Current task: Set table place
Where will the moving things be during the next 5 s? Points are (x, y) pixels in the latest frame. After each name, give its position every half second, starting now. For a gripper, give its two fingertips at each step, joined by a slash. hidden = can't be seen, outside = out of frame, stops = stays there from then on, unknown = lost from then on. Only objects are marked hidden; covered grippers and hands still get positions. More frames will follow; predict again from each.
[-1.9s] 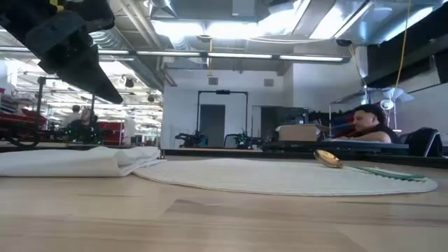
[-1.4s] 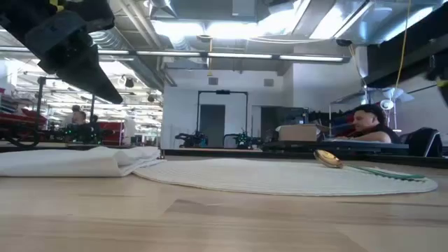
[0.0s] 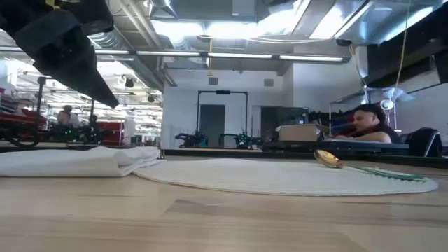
round white woven placemat: (283, 176) (283, 176) (283, 176) (283, 176) (282, 176) (282, 176) (281, 176) (277, 176) (273, 176) stops
gold spoon with green handle: (360, 167) (360, 167) (360, 167) (358, 166) (351, 165) stops
gold table knife: hidden hidden hidden (391, 172) (374, 176) (374, 176) (373, 175) (365, 169) (357, 163) (348, 164) (336, 166)
right gripper: outside outside outside outside (401, 151)/(408, 153) (376, 144)/(382, 147) (348, 156)/(355, 160) (335, 154)/(341, 157) (322, 152)/(328, 155) (316, 154)/(322, 157) (312, 161)/(317, 162)

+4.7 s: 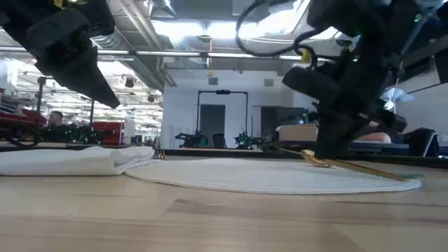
gold table knife: (345, 165) (336, 168) (337, 170) (340, 170) (337, 169) stops
left gripper: (115, 108)/(119, 104) (114, 108)/(118, 104) (112, 108)/(116, 104) (112, 107)/(116, 104) (111, 107)/(115, 104) (109, 109)/(114, 105) (106, 111)/(111, 108) (107, 111)/(112, 108) (112, 112)/(116, 109) (116, 113)/(120, 110) (116, 113)/(120, 110)
right gripper: (315, 155)/(321, 158) (312, 163)/(317, 165) (314, 166)/(319, 167) (316, 165)/(321, 167) (314, 163)/(322, 165) (312, 130)/(321, 132) (318, 92)/(325, 94) (369, 125)/(376, 127) (428, 173)/(437, 175) (420, 179)/(430, 181) (412, 178)/(420, 180)

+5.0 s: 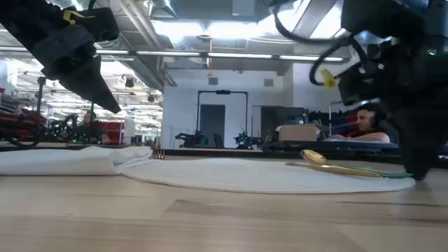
round white woven placemat: (267, 175) (249, 174) (249, 174) (249, 174) (253, 174) (266, 175) (280, 176) (288, 177) stops
gold spoon with green handle: (346, 166) (330, 165) (330, 165) (330, 165) (332, 165) (345, 166) (358, 167) (366, 167) stops
gold table knife: (335, 169) (314, 169) (314, 169) (314, 169) (316, 169) (329, 170) (342, 171) (350, 172) stops
right gripper: (412, 178)/(420, 180) (383, 169)/(391, 171) (363, 166)/(369, 168) (349, 165)/(355, 167) (353, 170)/(360, 172) (369, 153)/(375, 155) (385, 137)/(390, 139) (394, 127)/(400, 129) outside outside outside

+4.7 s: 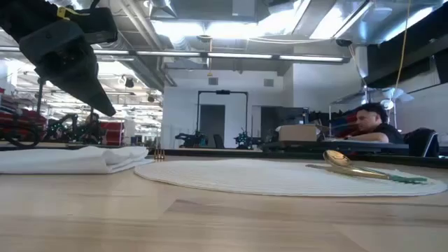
green drinking glass: hidden hidden hidden hidden hidden (418, 90) (368, 101) (340, 105) (330, 113) (327, 122) (328, 124)
right gripper: outside outside outside outside outside outside (349, 84)/(354, 86) (335, 87)/(340, 89) (320, 98)/(325, 99) (316, 107)/(321, 108) (315, 110)/(319, 111)

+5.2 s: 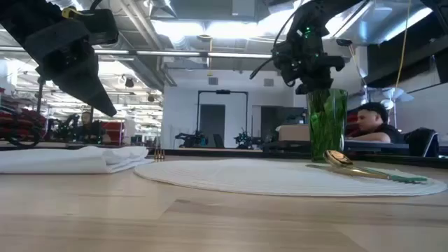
left gripper: (112, 116)/(116, 113) (112, 116)/(116, 113) (112, 116)/(116, 113) (112, 116)/(116, 113) (112, 116)/(116, 113) (112, 116)/(116, 113) (113, 115)/(118, 111) (121, 109)/(126, 105) (122, 110)/(127, 107) (116, 119)/(121, 116) (104, 136)/(109, 134)
right gripper: (314, 111)/(319, 112) (314, 111)/(319, 112) (314, 111)/(319, 113) (314, 111)/(321, 113) (313, 111)/(323, 113) (313, 111)/(325, 113) (312, 109)/(324, 112) (297, 86)/(304, 86) (277, 69)/(282, 68) (260, 67)/(270, 66) (247, 64)/(260, 64)

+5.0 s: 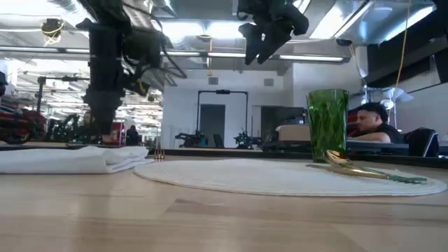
dark round plate: hidden hidden hidden hidden hidden (114, 149) (111, 140) (116, 115) (130, 107) (144, 105) (177, 104)
left gripper: (104, 136)/(109, 134) (103, 150)/(109, 148) (109, 156)/(114, 153) (107, 157)/(112, 154) (102, 156)/(107, 153) (94, 153)/(99, 150) (94, 140)/(99, 137) (102, 112)/(106, 109) (117, 98)/(120, 95) (128, 91)/(132, 88) (154, 86)/(158, 83)
right gripper: (247, 64)/(260, 64) (248, 65)/(261, 64) (248, 65)/(261, 64) (248, 65)/(261, 64) (248, 64)/(261, 64) (248, 64)/(261, 64) (247, 61)/(260, 60) (255, 50)/(268, 49) (270, 35)/(282, 34) (281, 21)/(290, 21) (289, 15)/(293, 15)

